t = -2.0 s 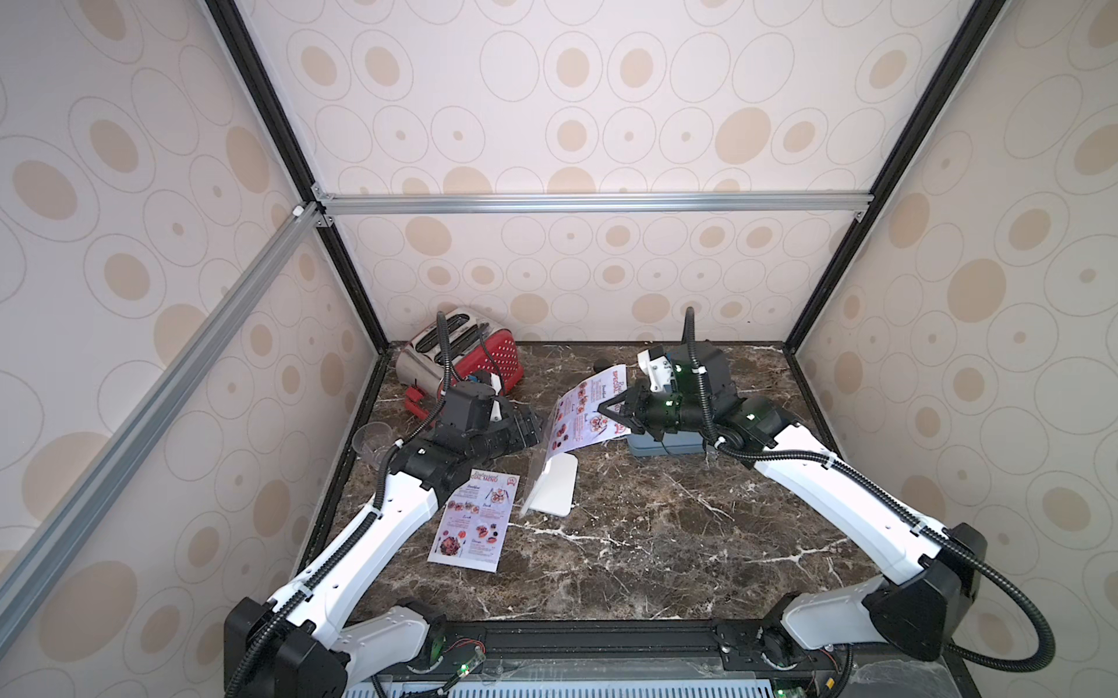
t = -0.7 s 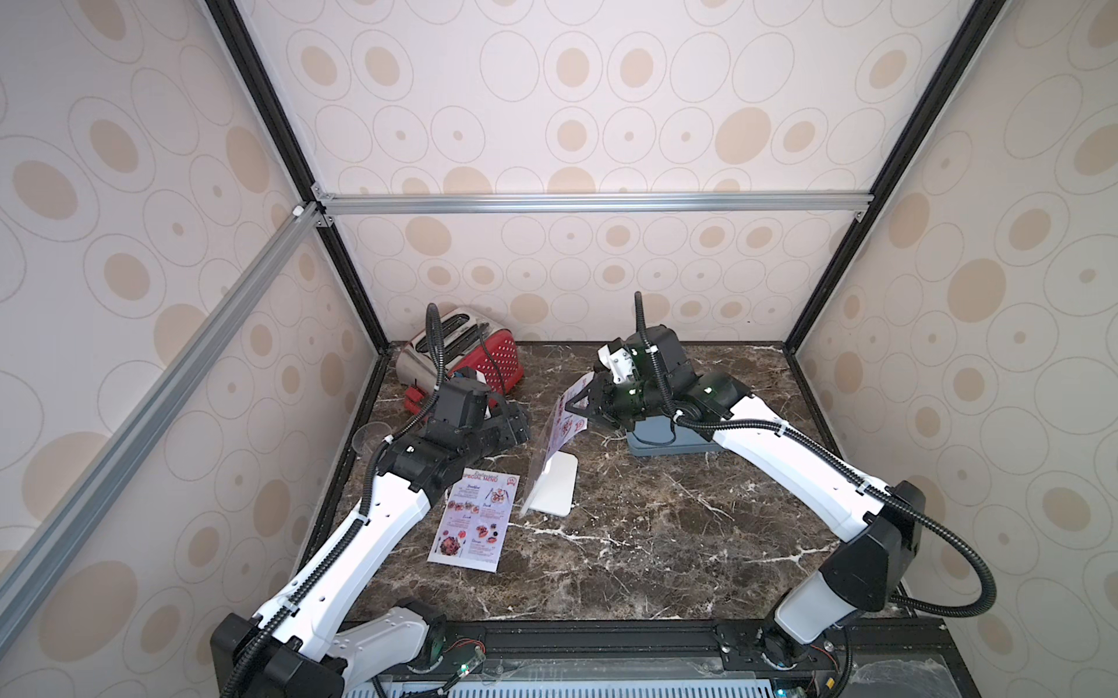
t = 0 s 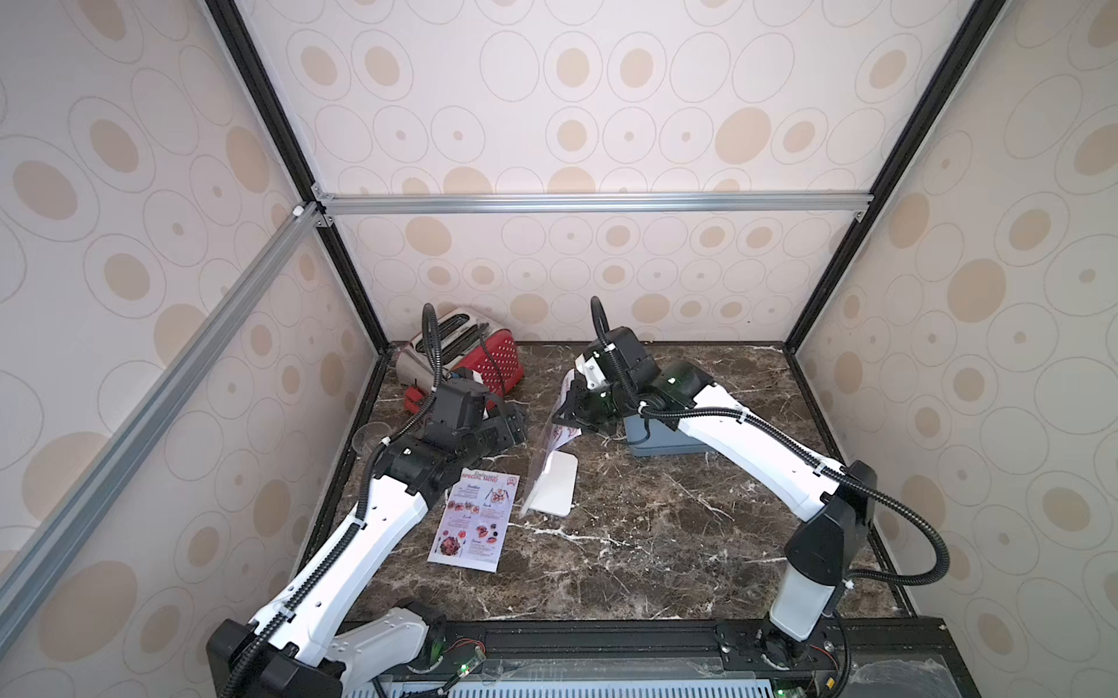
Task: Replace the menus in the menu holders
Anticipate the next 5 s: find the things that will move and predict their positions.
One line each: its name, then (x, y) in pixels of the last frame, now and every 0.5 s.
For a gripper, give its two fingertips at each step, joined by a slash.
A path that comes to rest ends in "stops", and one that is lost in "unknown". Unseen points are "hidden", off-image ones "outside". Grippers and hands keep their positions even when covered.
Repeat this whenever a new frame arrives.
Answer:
left gripper: (526, 435)/(521, 415) (526, 435)/(521, 415) (527, 435)/(521, 415) (528, 435)/(521, 415) (529, 435)/(522, 415) (530, 434)/(523, 415) (531, 433)/(524, 414) (543, 424)/(538, 405) (548, 430)/(545, 412) stops
right gripper: (552, 415)/(556, 421) (558, 405)/(563, 412) (571, 396)/(576, 403) (573, 403)/(576, 410) (564, 411)/(568, 417) (555, 405)/(561, 413) (552, 392)/(561, 402) (576, 392)/(580, 404) (572, 408)/(575, 419) (560, 408)/(565, 414) (555, 411)/(559, 417)

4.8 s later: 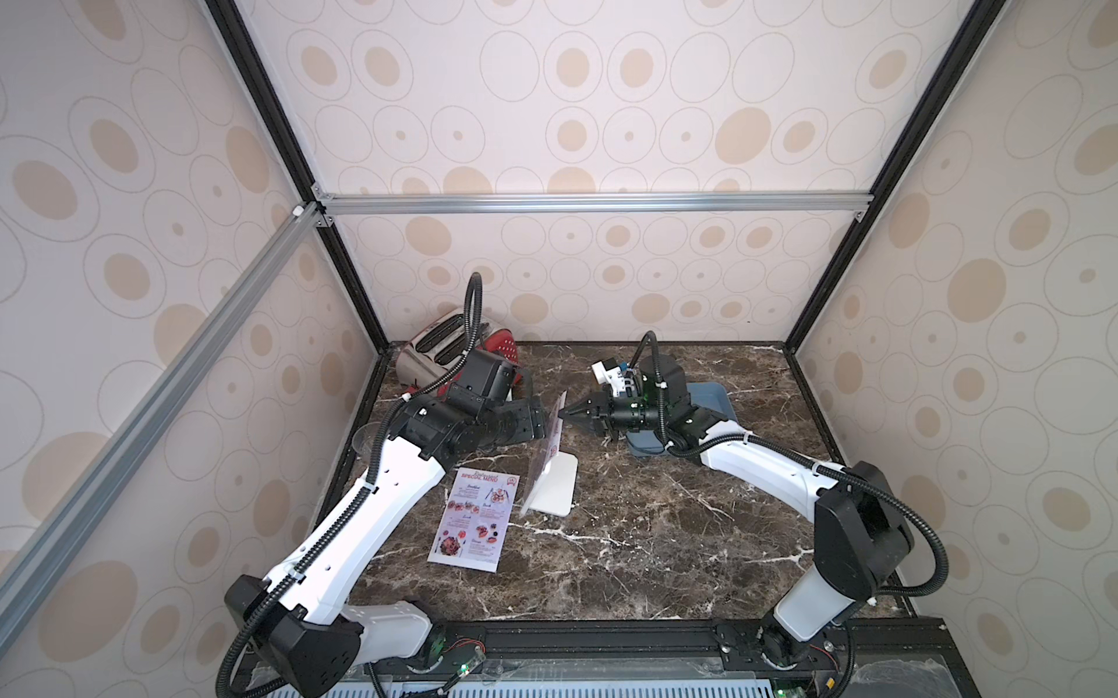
pink printed menu sheet: (552, 436) (549, 442) (548, 445) (548, 445) (547, 445) (545, 446) (542, 452) (533, 458) (553, 456) (564, 467) (572, 474)
clear menu holder with white base: (547, 468) (547, 467) (547, 466) (547, 466) (547, 466) (547, 466) (547, 466) (541, 466) (557, 460) (564, 468) (572, 474)
left gripper: (548, 431)/(545, 414) (547, 432)/(544, 415) (547, 433)/(543, 415) (547, 433)/(543, 415) (547, 433)/(543, 415) (537, 438)/(533, 421) (509, 443)/(504, 428) (502, 443)/(496, 429) stops
right gripper: (557, 410)/(561, 415) (550, 413)/(556, 420) (554, 416)/(561, 423) (560, 423)/(565, 429) (553, 430)/(558, 435) (552, 438)/(560, 445) (541, 454)/(550, 463) (545, 457)/(552, 468) (577, 445)/(585, 452) (594, 443)/(601, 448) (602, 446)/(609, 450)

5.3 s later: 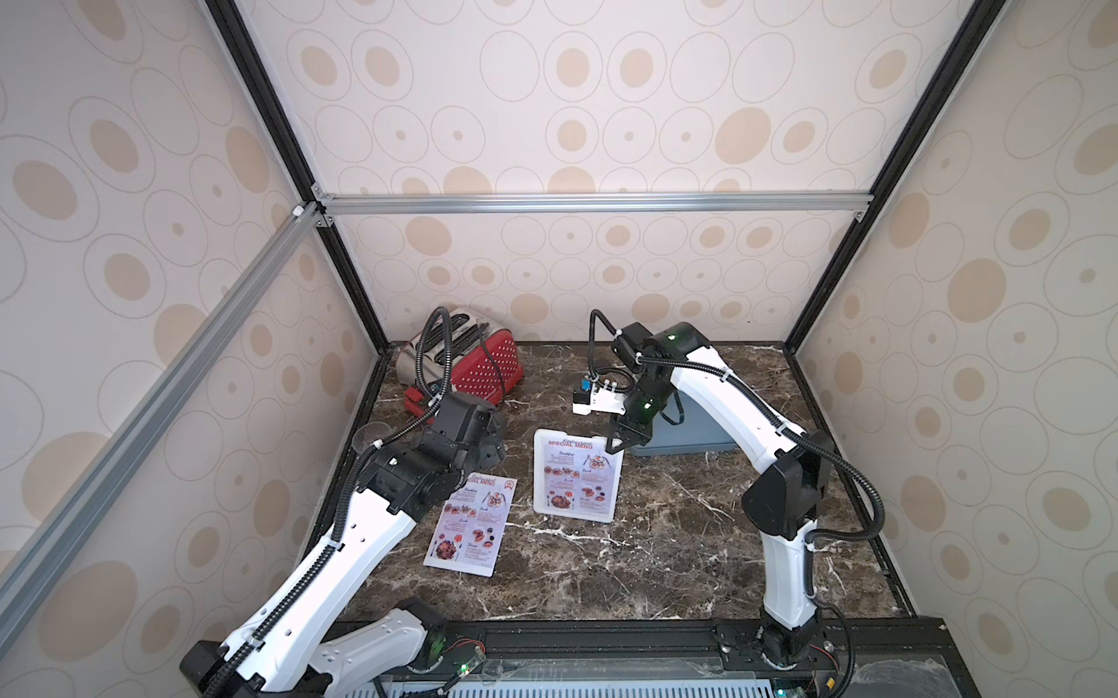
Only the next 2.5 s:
left gripper: (503, 452)/(501, 436) (496, 457)/(494, 442) (483, 461)/(479, 447) (467, 464)/(464, 452) stops
right gripper: (606, 448)/(613, 452) (646, 449)/(657, 460) (703, 450)/(717, 471) (721, 459)/(724, 482) (713, 447)/(716, 470) (710, 444)/(713, 466)

